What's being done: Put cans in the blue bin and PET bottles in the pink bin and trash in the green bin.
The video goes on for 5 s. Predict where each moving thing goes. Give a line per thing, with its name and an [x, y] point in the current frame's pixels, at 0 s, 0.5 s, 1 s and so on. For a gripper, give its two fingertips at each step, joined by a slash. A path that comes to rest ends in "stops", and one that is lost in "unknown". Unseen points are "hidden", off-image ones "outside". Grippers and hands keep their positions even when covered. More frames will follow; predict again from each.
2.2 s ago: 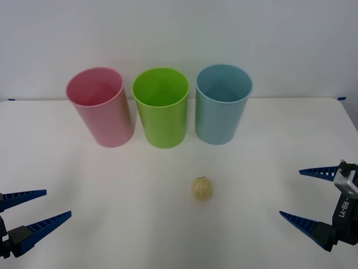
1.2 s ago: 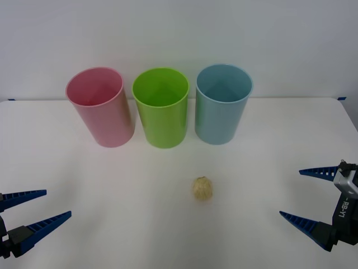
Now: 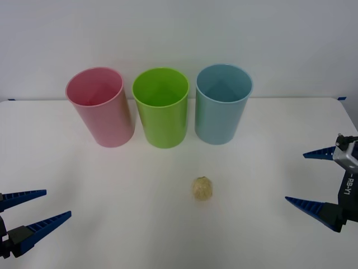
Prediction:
robot's right gripper: [290, 198]/[306, 159] [274, 196]/[289, 155] [262, 197]/[274, 158] [247, 195]/[257, 157] [233, 193]/[242, 157] [217, 195]/[226, 161] [206, 196]/[216, 164] [200, 199]/[211, 168] [196, 202]/[207, 172] [192, 202]/[203, 172] [192, 204]/[203, 174]

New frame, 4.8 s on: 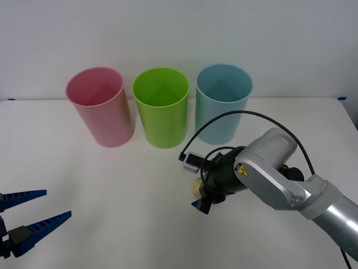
crumpled beige paper ball: [202, 188] [203, 188] [203, 188] [204, 188] [207, 182] [217, 172] [214, 126] [208, 71] [186, 46] [168, 55] [164, 68]
robot's right gripper: [193, 203]/[204, 173] [192, 205]/[203, 175] [193, 199]/[200, 180] [197, 190]/[198, 188] [198, 185]/[199, 182] [210, 180]/[211, 178] [215, 126]/[217, 123] [205, 68]/[207, 66] [176, 39]/[178, 38] [155, 60]/[157, 58] [154, 70]/[156, 68]

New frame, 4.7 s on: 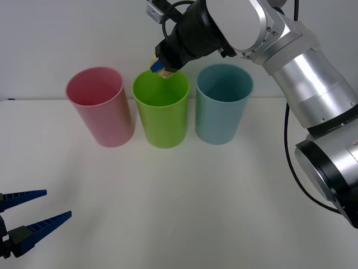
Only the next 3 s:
crumpled beige paper ball: [164, 65] [163, 70] [163, 75] hidden hidden hidden hidden
robot's right gripper: [156, 66]/[158, 64] [155, 74]/[157, 72] [153, 78]/[161, 70] [145, 85]/[167, 62] [140, 47]/[165, 27] [175, 72]/[198, 47] [221, 138]/[240, 104]

